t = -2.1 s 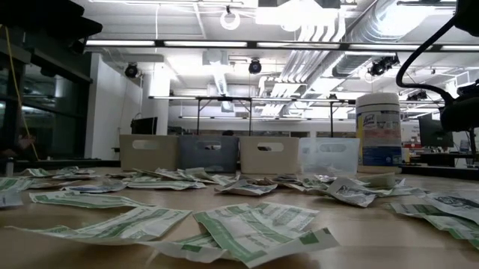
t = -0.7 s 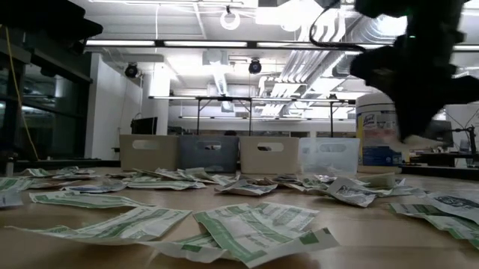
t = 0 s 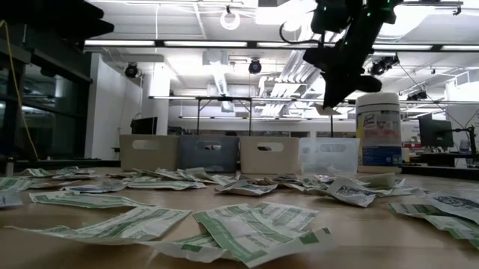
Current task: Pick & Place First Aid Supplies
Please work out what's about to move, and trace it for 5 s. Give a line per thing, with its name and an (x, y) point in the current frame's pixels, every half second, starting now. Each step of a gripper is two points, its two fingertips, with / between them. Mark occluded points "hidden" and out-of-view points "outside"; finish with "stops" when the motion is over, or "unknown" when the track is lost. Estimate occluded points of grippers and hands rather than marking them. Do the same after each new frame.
small cream packet: (327, 111) (326, 132) (327, 148) hidden hidden hidden hidden hidden hidden hidden hidden
robot's right gripper: (326, 111)/(326, 111) (327, 131)/(327, 131) (327, 135)/(329, 135) (323, 127)/(329, 129) (333, 109)/(337, 114) (352, 125)/(356, 130) (398, 146)/(403, 153) (400, 169)/(407, 179) (401, 169)/(403, 181) (412, 177)/(409, 190) (407, 178)/(404, 189)

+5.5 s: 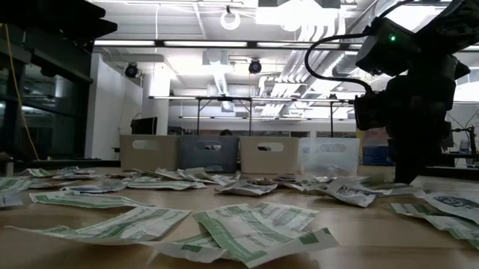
red and white bandage packet: (382, 180) (383, 170) (387, 135) (353, 101) (302, 61) (272, 38) (246, 21) (243, 14) (240, 8) (239, 9) (239, 12)
robot's left gripper: (114, 25)/(102, 12) (114, 25)/(102, 12) (114, 25)/(102, 12) (114, 25)/(102, 12) (114, 25)/(102, 12) (122, 31)/(116, 19) (149, 4)/outside (192, 9)/outside (224, 14)/(226, 2) (237, 13)/(239, 1) (238, 9)/(239, 8)
robot's right gripper: (404, 188)/(404, 188) (405, 173)/(405, 173) (411, 131)/(411, 131) (371, 100)/(371, 100) (312, 65)/(312, 65) (288, 37)/(288, 37) (257, 27)/(257, 27) (251, 11)/(251, 11) (250, 13)/(250, 13) (250, 16)/(250, 16) (251, 21)/(251, 21)

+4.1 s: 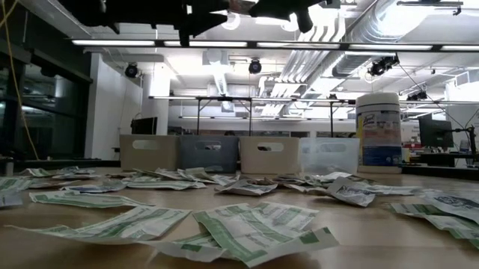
red and white bandage packet: (239, 7) (239, 10) (239, 13) (239, 16) (233, 44) (181, 105) (168, 131) hidden hidden hidden hidden
robot's left gripper: (227, 15)/(229, 3) (238, 11)/(239, 2) (238, 9)/(239, 8) (238, 11)/(238, 11) (226, 43)/(226, 43) (178, 104)/(178, 104) (167, 130)/(168, 130) (164, 128)/(171, 126) (145, 108)/(149, 107) (122, 113)/(124, 110) (102, 106)/(101, 102)
robot's right gripper: (250, 13)/(250, 13) (251, 19)/(251, 19) (251, 21)/(251, 21) (250, 19)/(252, 21) (275, 25)/(281, 31) (289, 39)/(295, 43) (291, 47)/(297, 50) (292, 51)/(297, 55) (294, 56)/(301, 60) (296, 59)/(302, 63) (298, 62)/(304, 65)

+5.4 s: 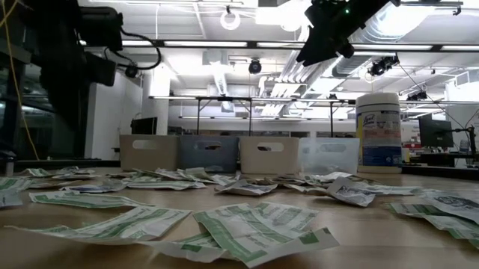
small square wipe packet: (73, 171) (73, 171) (73, 171) (73, 171) (73, 171) (73, 171) (74, 172) (112, 128) (151, 84) (180, 60) (199, 52)
robot's left gripper: (76, 133)/(75, 129) (70, 154)/(76, 152) (69, 156)/(78, 155) (78, 156)/(87, 153) (70, 161)/(79, 158) (64, 174)/(73, 171) (69, 173)/(70, 172) (88, 159)/(88, 159) (148, 84)/(148, 84) (181, 60)/(181, 60) (197, 46)/(197, 46)
robot's right gripper: (297, 61)/(303, 65) (296, 60)/(300, 64) (295, 58)/(299, 63) (294, 57)/(298, 62) (294, 57)/(298, 62) (294, 57)/(298, 62) (294, 57)/(297, 62) (295, 59)/(299, 64) (284, 48)/(288, 55) (246, 28)/(250, 38) (219, 32)/(225, 41)

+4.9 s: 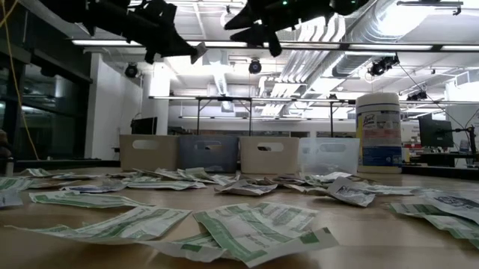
small square wipe packet: (198, 52) (201, 49) (203, 47) (204, 47) (211, 56) (229, 75) (247, 95) (267, 115) (273, 132) hidden hidden
robot's left gripper: (195, 49)/(195, 49) (198, 45)/(198, 45) (199, 44)/(199, 44) (199, 43)/(199, 43) (197, 49)/(197, 49) (196, 49)/(197, 49) (185, 55)/(191, 50) (178, 44)/(182, 39) stops
robot's right gripper: (225, 28)/(230, 37) (205, 32)/(211, 41) (204, 37)/(208, 43) (206, 40)/(206, 40) (208, 39)/(208, 39) (211, 40)/(211, 40) (242, 77)/(242, 77) (268, 110)/(268, 110) (273, 131)/(273, 131) (273, 135)/(276, 138) (270, 118)/(276, 124)

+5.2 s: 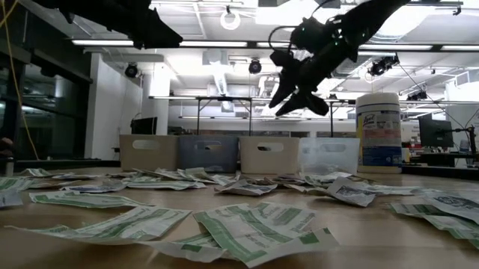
small brownish packet: (287, 179) (287, 179) (287, 179) (287, 179) (287, 179) (287, 179) (286, 179) (284, 179) (283, 175) (273, 149) (253, 114)
robot's right gripper: (270, 107)/(275, 113) (278, 109)/(280, 113) (292, 115)/(289, 116) (284, 148)/(281, 147) (289, 171)/(286, 169) (289, 171)/(285, 169) (288, 176)/(285, 174) (286, 181)/(285, 180) (283, 177)/(282, 177) (262, 149)/(262, 149) (243, 111)/(243, 111)

